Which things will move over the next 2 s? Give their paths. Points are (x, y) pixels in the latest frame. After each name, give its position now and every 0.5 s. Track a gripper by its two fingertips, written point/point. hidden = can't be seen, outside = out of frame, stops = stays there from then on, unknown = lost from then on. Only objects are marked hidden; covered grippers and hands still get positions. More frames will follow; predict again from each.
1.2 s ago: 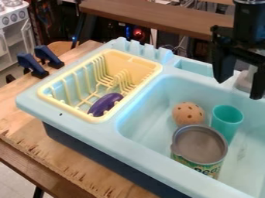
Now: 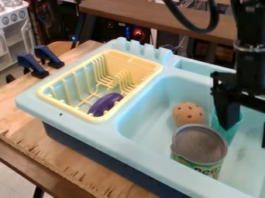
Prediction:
can of peas: (198, 153) (198, 153) (195, 152) (183, 148) (162, 140)
black robot gripper: (229, 128)/(263, 148) (230, 143)/(263, 162) (227, 151)/(263, 169) (209, 142)/(250, 158) (176, 118)/(216, 134)

